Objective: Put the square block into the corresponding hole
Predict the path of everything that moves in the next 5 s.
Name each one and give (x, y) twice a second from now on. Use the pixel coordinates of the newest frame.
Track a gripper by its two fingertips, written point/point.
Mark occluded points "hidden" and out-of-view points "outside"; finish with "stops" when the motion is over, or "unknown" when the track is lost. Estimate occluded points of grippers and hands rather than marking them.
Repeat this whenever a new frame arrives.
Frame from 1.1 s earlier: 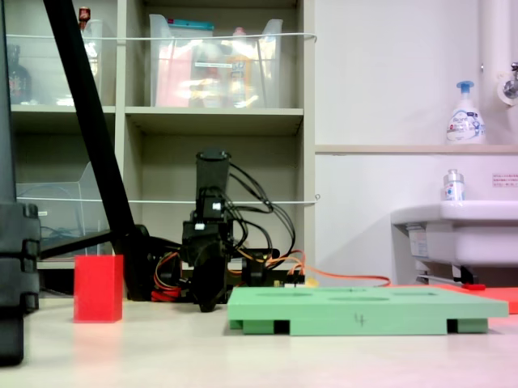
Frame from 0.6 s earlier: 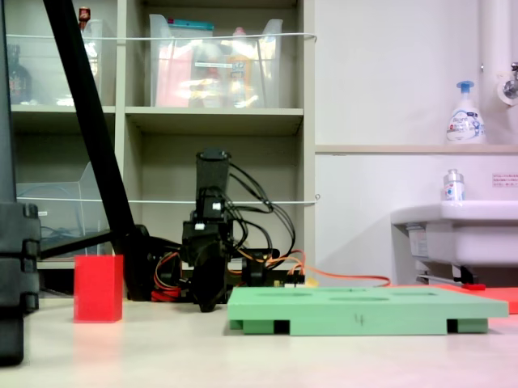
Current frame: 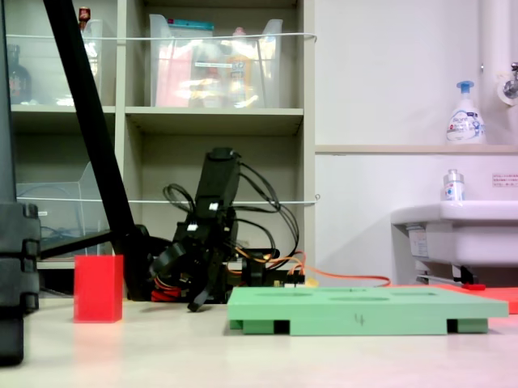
red square block: (98, 289) (98, 289) (98, 289) (98, 289) (98, 289) (100, 289) (107, 289) (115, 289) (123, 281) (150, 264) (255, 232)
black robot gripper: (152, 279)/(193, 309) (142, 241)/(196, 257) (131, 203)/(200, 206) (117, 177)/(198, 174) (86, 202)/(175, 217) (62, 228)/(155, 255) (71, 256)/(151, 275) (79, 284)/(146, 295) (95, 281)/(151, 289) (128, 264)/(177, 269) (232, 233)/(280, 234)

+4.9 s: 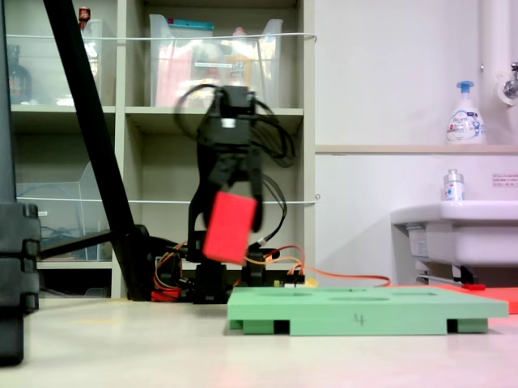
red square block: (230, 228) (355, 247) (377, 252) (400, 256) (416, 275) (417, 288) stops
black robot gripper: (208, 229)/(256, 230) (329, 251)/(378, 247) (351, 257)/(400, 250) (374, 263)/(422, 253) (388, 283)/(439, 273) (375, 286)/(446, 282) (335, 226)/(417, 242) (269, 98)/(286, 117) (205, 233)/(220, 256) (209, 300)/(216, 305) (211, 310)/(214, 310)

